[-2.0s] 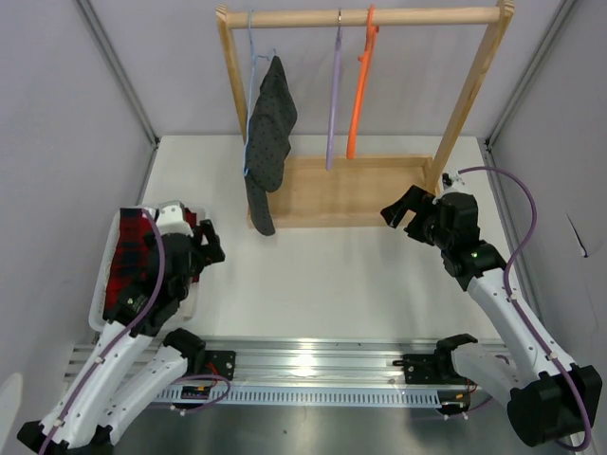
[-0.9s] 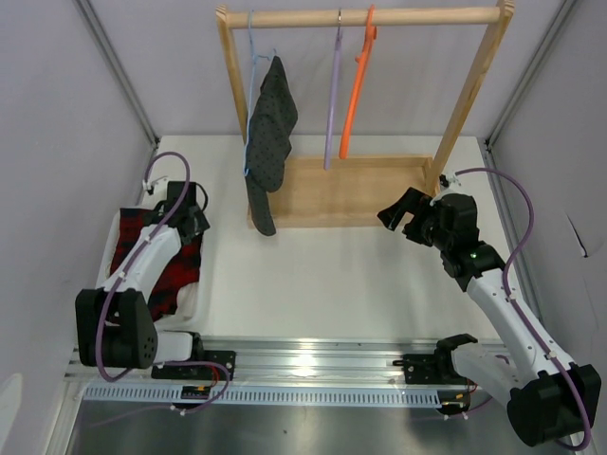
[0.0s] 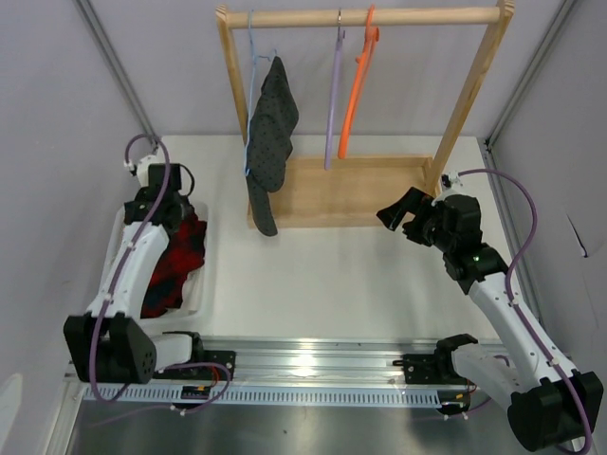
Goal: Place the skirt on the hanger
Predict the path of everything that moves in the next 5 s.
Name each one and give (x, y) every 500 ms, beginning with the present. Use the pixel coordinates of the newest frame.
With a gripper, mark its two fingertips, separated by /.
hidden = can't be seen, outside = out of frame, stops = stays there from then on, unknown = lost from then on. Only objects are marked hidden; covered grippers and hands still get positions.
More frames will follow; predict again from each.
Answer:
red plaid skirt: (169, 256) (175, 211) (166, 195) (237, 219) (281, 236) (311, 224) (316, 228) (337, 236) (337, 267) stops
light blue wire hanger: (254, 93) (254, 93) (269, 93) (275, 91) stops
robot's left gripper: (172, 213)/(172, 213) (130, 150)/(130, 150) (126, 109)/(126, 109) (200, 128)/(200, 128) (306, 161)/(306, 161) (311, 153)/(311, 153) (308, 161)/(308, 161) (289, 192)/(289, 192) (287, 259)/(287, 259) (282, 264)/(283, 264) (276, 263)/(276, 262)
robot's right gripper: (380, 212)/(404, 223) (378, 196)/(402, 206) (377, 192)/(402, 201) (377, 193)/(401, 201) (378, 197)/(403, 205) (345, 253)/(368, 261) (363, 256)/(363, 256) (412, 181)/(412, 181) (390, 250)/(390, 250) (391, 262)/(391, 262) (390, 264)/(390, 264)

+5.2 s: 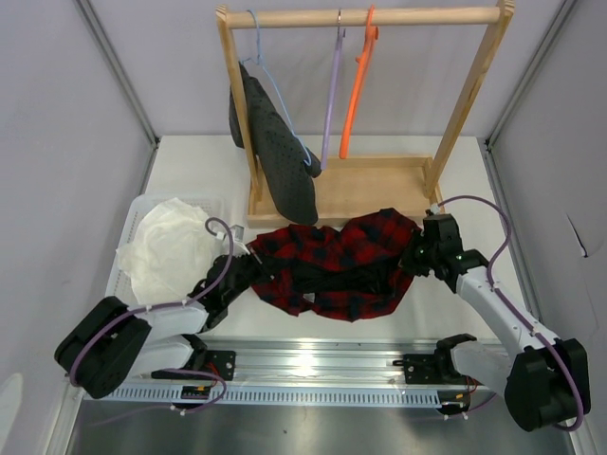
red plaid skirt: (335, 268) (336, 268) (335, 268) (334, 268) (334, 268) (333, 268) (332, 268) (332, 268) (332, 268) (338, 263) (352, 240)
robot's left gripper: (285, 259)/(285, 259) (280, 250)/(292, 248) (271, 236)/(297, 236) (276, 243)/(298, 249) (278, 254)/(278, 254) (269, 248)/(269, 248) (288, 247)/(288, 247) (282, 242)/(282, 242) (279, 244)/(279, 244) (286, 227)/(286, 227) (287, 219)/(287, 219)
robot's right gripper: (394, 263)/(394, 263) (391, 260)/(391, 260) (385, 262)/(385, 262) (385, 262)/(385, 262) (385, 262)/(385, 262) (386, 262)/(386, 262) (383, 256)/(386, 257) (377, 274)/(398, 280) (384, 288)/(393, 292) (383, 236)/(383, 236) (383, 174)/(383, 174)

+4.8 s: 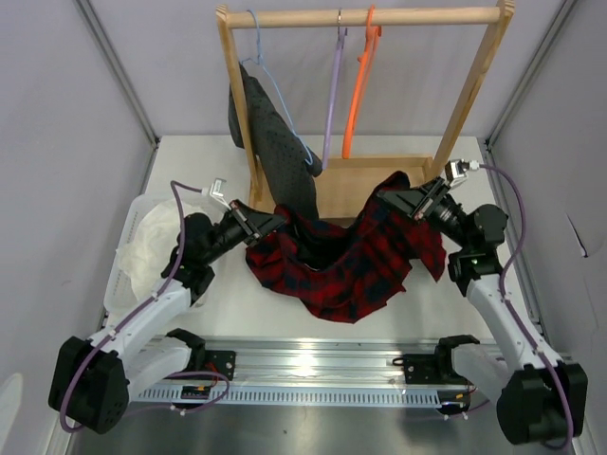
red plaid skirt: (349, 254) (357, 221) (330, 224) (321, 210) (306, 223) (326, 263) (327, 272) (324, 279) (318, 286) (318, 291) (318, 296)
dark grey dotted garment: (277, 147) (277, 147) (268, 139) (272, 136) (263, 140) (263, 144) (264, 142) (268, 142) (272, 140) (274, 144) (276, 146)
light blue wire hanger: (274, 92) (274, 92) (267, 93) (259, 93) (252, 89) (250, 88) (250, 91) (253, 93) (259, 94) (267, 94) (270, 93)
robot's left gripper: (286, 218)/(286, 218) (288, 207)/(288, 207) (273, 145)/(273, 145) (258, 142)/(258, 142) (270, 167)/(270, 167) (319, 236)/(319, 236) (325, 260)/(325, 260) (335, 285)/(335, 285) (336, 277)/(336, 277) (342, 282)/(342, 282) (350, 294)/(350, 294)
robot's right gripper: (380, 192)/(380, 192) (399, 148)/(399, 148) (392, 175)/(392, 175) (392, 171)/(392, 171) (393, 183)/(393, 183) (407, 205)/(407, 205) (412, 219)/(412, 219) (409, 231)/(409, 231) (405, 244)/(405, 244) (403, 249)/(403, 249) (401, 259)/(401, 259)

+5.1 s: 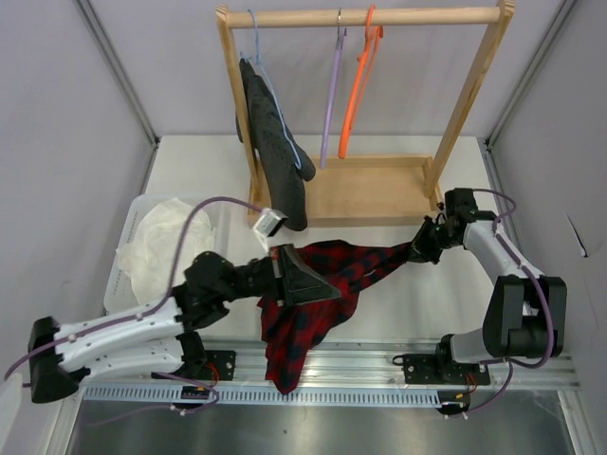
red plaid skirt: (318, 297) (317, 285) (321, 277) (314, 274) (314, 273) (316, 276) (316, 277) stops
robot's left gripper: (339, 292)/(339, 292) (295, 266)/(295, 266) (279, 246)/(279, 246) (271, 238)/(277, 237) (243, 232)/(248, 237) (275, 235)/(286, 237) (318, 257)/(325, 260) (332, 247)/(332, 247) (331, 232)/(331, 232) (327, 239)/(327, 239) (320, 229)/(321, 230)
robot's right gripper: (402, 258)/(402, 258) (408, 241)/(408, 241) (411, 235)/(411, 235) (396, 234)/(396, 234) (395, 231)/(395, 231) (395, 228)/(395, 228) (380, 228)/(380, 228) (369, 236)/(369, 236) (358, 254)/(358, 254) (356, 240)/(356, 240) (356, 233)/(356, 233)

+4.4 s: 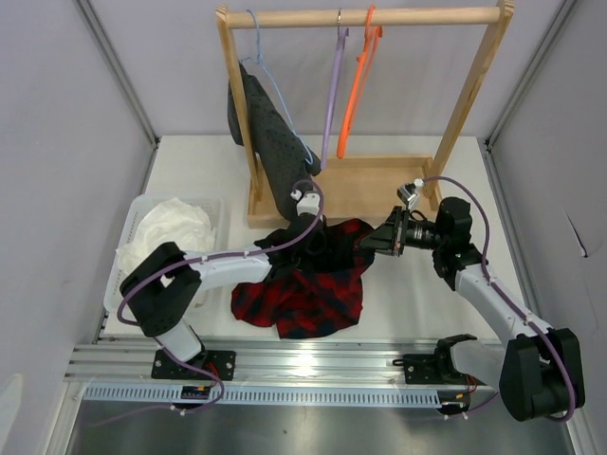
red plaid skirt: (308, 282) (313, 281) (317, 281) (320, 281) (323, 280) (325, 277) (328, 277) (329, 275) (331, 274) (328, 274) (326, 274)
robot's left gripper: (329, 237)/(329, 237) (320, 237)/(321, 237) (315, 268)/(315, 268) (310, 291)/(310, 291) (314, 291)/(314, 291) (317, 284)/(317, 284) (305, 276)/(305, 276) (301, 275)/(301, 275) (313, 262)/(320, 263) (360, 243)/(377, 252) (367, 248)/(367, 248)
robot's right gripper: (356, 243)/(356, 243) (356, 230)/(356, 230) (359, 248)/(359, 248) (363, 257)/(367, 259) (366, 252)/(386, 258) (369, 275)/(371, 276) (386, 284)/(386, 284) (385, 276)/(386, 277) (382, 269)/(382, 269) stops

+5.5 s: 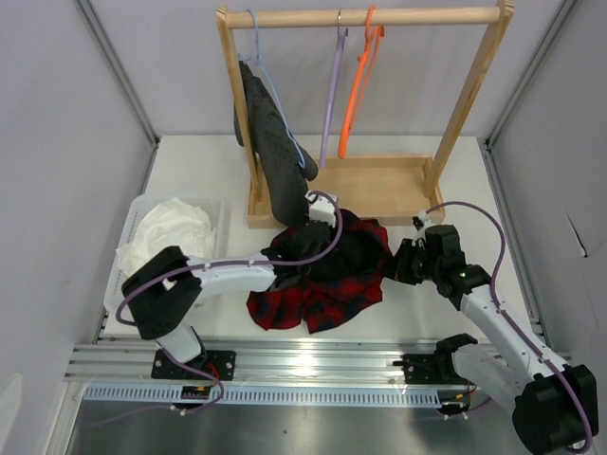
robot's left gripper: (335, 227)/(335, 227) (336, 233)/(336, 233) (323, 225)/(323, 225) (330, 242)/(336, 244) (348, 274)/(349, 275) (346, 305)/(346, 305) (346, 310)/(346, 310) (357, 302)/(357, 302) (350, 296)/(350, 296) (349, 280)/(353, 282) (343, 241)/(354, 247)
robot's right gripper: (382, 272)/(382, 272) (381, 267)/(385, 268) (389, 266)/(390, 266) (382, 265)/(382, 265) (380, 266)/(383, 267) (379, 268)/(379, 268) (373, 264)/(383, 268) (370, 254)/(377, 257) (385, 281)/(388, 283) (383, 276)/(387, 278) (387, 265)/(391, 267)

